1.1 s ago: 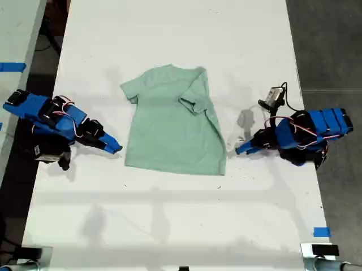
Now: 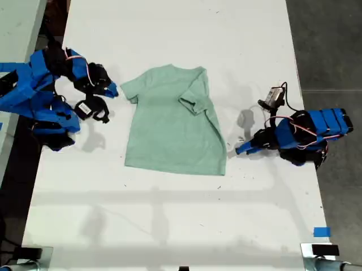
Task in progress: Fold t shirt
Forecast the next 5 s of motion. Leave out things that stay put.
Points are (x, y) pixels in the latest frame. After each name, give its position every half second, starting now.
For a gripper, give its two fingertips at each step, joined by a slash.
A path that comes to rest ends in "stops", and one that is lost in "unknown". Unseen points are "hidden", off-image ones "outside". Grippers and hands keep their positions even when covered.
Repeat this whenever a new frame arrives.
robot's left gripper: (116, 99)/(116, 99) (118, 78)/(121, 76) (121, 91)/(131, 89) (123, 89)/(132, 88) (124, 88)/(125, 88) (148, 79)/(149, 79) (169, 90)/(169, 90) (165, 93)/(175, 93) (125, 84)/(132, 79) (112, 138)/(113, 138) (116, 145)/(116, 145)

